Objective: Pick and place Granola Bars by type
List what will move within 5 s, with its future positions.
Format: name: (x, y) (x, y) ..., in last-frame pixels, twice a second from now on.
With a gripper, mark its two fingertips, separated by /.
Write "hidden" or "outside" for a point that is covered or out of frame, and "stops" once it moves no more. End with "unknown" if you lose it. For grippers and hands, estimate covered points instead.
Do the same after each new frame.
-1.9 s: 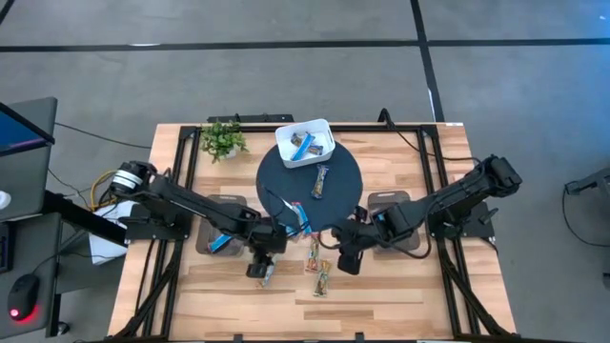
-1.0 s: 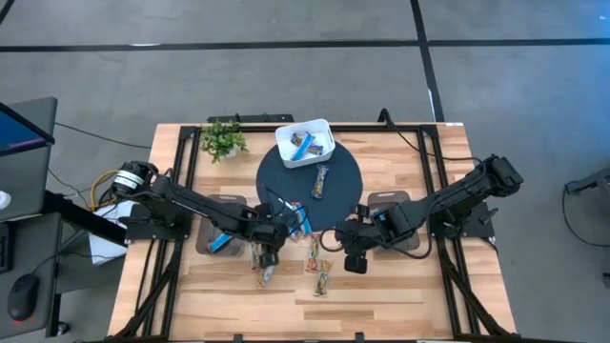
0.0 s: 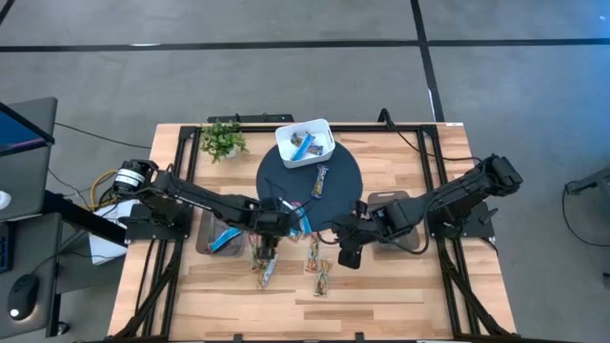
blue granola bar: (301, 218) (301, 218) (301, 218) (301, 218) (301, 212) (280, 193) (238, 201) (231, 212) stops
robot's left gripper: (282, 228)/(281, 238) (301, 209)/(299, 219) (302, 210)/(299, 220) (300, 210)/(298, 217) (300, 206)/(300, 208) (276, 185)/(276, 187) (229, 193)/(229, 196) (213, 207)/(213, 210) (209, 213)/(210, 222) (210, 218)/(213, 228) (212, 211)/(215, 221)
robot's right gripper: (335, 239)/(337, 231) (331, 240)/(332, 231) (331, 241)/(333, 233) (331, 241)/(333, 233) (331, 241)/(333, 233) (330, 238)/(332, 230) (322, 226)/(324, 218) (318, 215)/(322, 208) (318, 188)/(324, 184) (318, 194)/(324, 192) (316, 181)/(325, 178)

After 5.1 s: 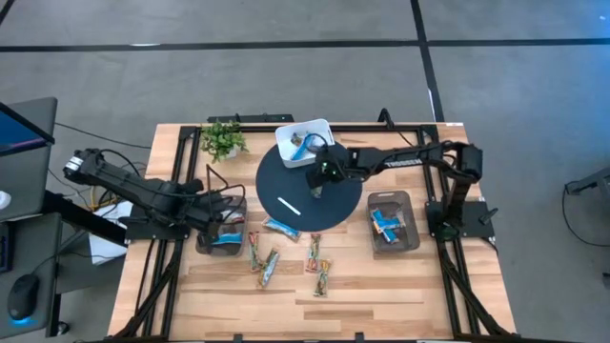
dark blue nut bar: (319, 181) (319, 181) (319, 181) (319, 181) (319, 182) (315, 187) (314, 187) (311, 182) (309, 160) (307, 138) (301, 142)
robot's left gripper: (212, 210)/(215, 220) (214, 208)/(218, 218) (215, 208)/(219, 218) (217, 208)/(220, 218) (217, 208)/(221, 218) (217, 207)/(221, 217) (217, 207)/(221, 217) (217, 207)/(221, 217) (223, 205)/(226, 215) (235, 205)/(239, 215) (238, 206)/(244, 214)
robot's right gripper: (315, 177)/(326, 174) (314, 175)/(327, 172) (316, 183)/(328, 180) (318, 183)/(330, 180) (316, 184)/(324, 182) (315, 195)/(321, 193) (313, 193)/(316, 192) (309, 194)/(312, 192) (311, 161)/(314, 158) (308, 146)/(310, 144) (308, 146)/(310, 142)

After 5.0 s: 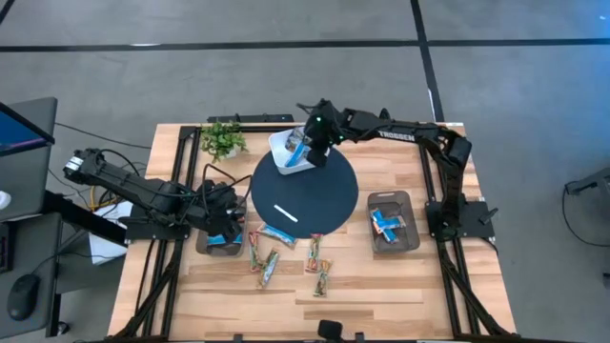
dark blue nut bar: (301, 142) (307, 153) stops
robot's left gripper: (238, 206)/(244, 214) (241, 210)/(246, 218) (255, 213)/(257, 224) (261, 247)/(258, 257) (263, 252)/(260, 262) (259, 249)/(253, 257) (260, 244)/(254, 253) (263, 249)/(256, 257) (262, 248)/(256, 257) (258, 246)/(252, 254) (255, 251)/(254, 251)
robot's right gripper: (308, 146)/(310, 142) (306, 152)/(309, 142) (317, 194)/(315, 183) (324, 214)/(323, 204) (334, 226)/(333, 217) (335, 226)/(335, 218) (334, 223)/(334, 215) (333, 219)/(333, 211) (331, 214)/(331, 205) stops

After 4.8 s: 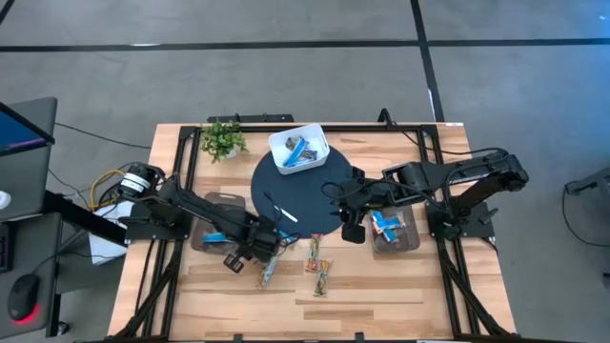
red and green granola bar: (253, 250) (260, 245) (253, 232) (245, 218) (234, 218) (226, 220) stops
robot's left gripper: (255, 250)/(253, 253) (267, 246)/(267, 246) (260, 223)/(260, 223) (225, 216)/(225, 216) (223, 211)/(223, 217) (225, 210)/(224, 218) (226, 205)/(224, 213) (225, 200)/(225, 209) (224, 198)/(225, 207) (227, 198)/(228, 207) (228, 195)/(228, 204)
robot's right gripper: (331, 214)/(331, 205) (330, 214)/(331, 205) (330, 214)/(331, 205) (330, 210)/(330, 201) (329, 201)/(331, 193) (333, 250)/(333, 242) (320, 278)/(318, 270) (327, 270)/(323, 263) (328, 271)/(323, 265) (326, 267)/(323, 263) (329, 264)/(329, 264)

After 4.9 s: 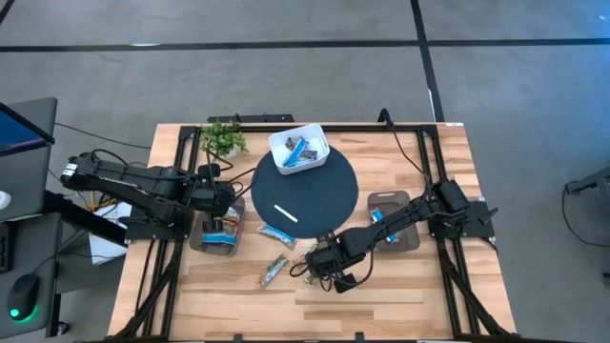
robot's left gripper: (228, 196)/(228, 204) (230, 194)/(230, 202) (230, 194)/(230, 202) (229, 194)/(230, 202) (230, 194)/(231, 203) (244, 192)/(244, 201) (252, 191)/(252, 200) (258, 190)/(259, 199) (269, 186)/(270, 196) (293, 221)/(292, 230) (315, 234)/(316, 243)
robot's right gripper: (328, 264)/(328, 264) (338, 261)/(338, 261) (333, 271)/(331, 261) (331, 272)/(329, 260) (330, 265)/(329, 264) (352, 229)/(352, 228) (389, 216)/(391, 215) (401, 215)/(404, 213) (396, 218)/(402, 211) (362, 222)/(366, 212) (380, 223)/(382, 214)

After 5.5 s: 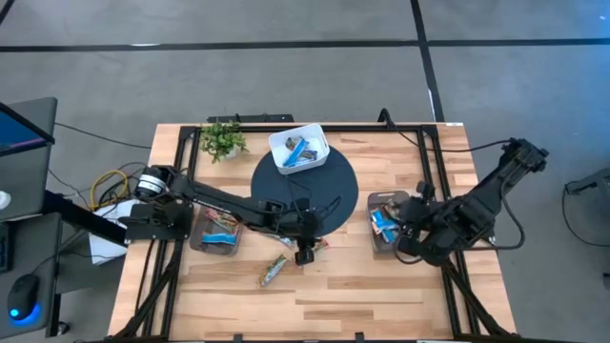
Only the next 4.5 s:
red and green granola bar: (310, 252) (310, 252) (310, 252) (310, 251) (310, 250) (310, 249) (312, 244) (307, 237) hidden hidden
robot's left gripper: (319, 231)/(320, 240) (315, 240)/(316, 248) (313, 242)/(313, 256) (308, 247)/(308, 262) (308, 245)/(308, 255) (308, 248)/(308, 252) (316, 251)/(316, 251) (287, 223)/(287, 223) (239, 211)/(239, 211) (212, 216)/(213, 217)

